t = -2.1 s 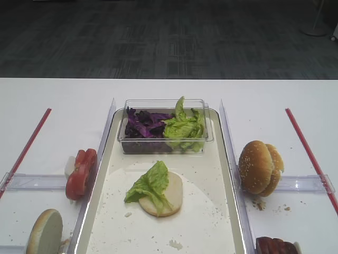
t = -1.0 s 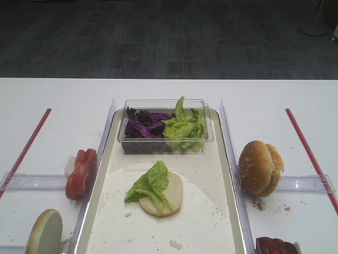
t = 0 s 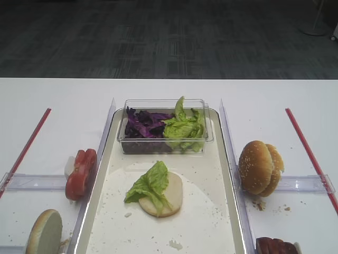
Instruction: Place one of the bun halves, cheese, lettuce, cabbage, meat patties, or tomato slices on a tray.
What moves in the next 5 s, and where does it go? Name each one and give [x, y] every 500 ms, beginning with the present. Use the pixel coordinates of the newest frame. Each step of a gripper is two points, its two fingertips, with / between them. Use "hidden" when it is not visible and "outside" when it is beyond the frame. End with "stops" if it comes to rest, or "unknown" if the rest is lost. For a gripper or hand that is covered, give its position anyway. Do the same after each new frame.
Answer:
robot's left gripper: outside outside outside/[7, 153] outside/[15, 147] [43, 154]/[75, 158] [71, 161]/[103, 167] [82, 157]/[113, 161] [83, 172]/[114, 176] [82, 170]/[104, 174] [87, 170]/[94, 171] [87, 169]/[90, 170]

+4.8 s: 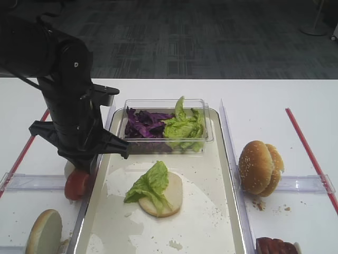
red tomato slice: [86, 172] [87, 169] [119, 167] [152, 166] [164, 169] [166, 175] [165, 182] [163, 189] [162, 193] stops
robot's left gripper: [87, 169]/[90, 170] [88, 163]/[91, 164] [88, 150]/[92, 150] [145, 163]/[148, 163] [166, 161]/[169, 161] [166, 173]/[169, 173] [170, 188]/[173, 188] [158, 186]/[179, 186] [150, 184]/[177, 185] [145, 181]/[172, 181] [150, 139]/[179, 138]

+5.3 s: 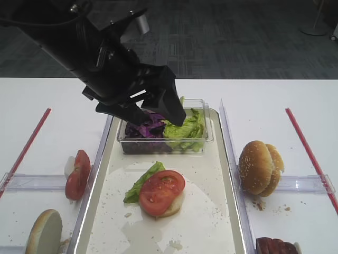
robot's left gripper: [149, 123]/[179, 121] [86, 122]/[116, 130] [62, 119]/[93, 127] outside/[23, 112] outside/[4, 119] outside outside outside stops

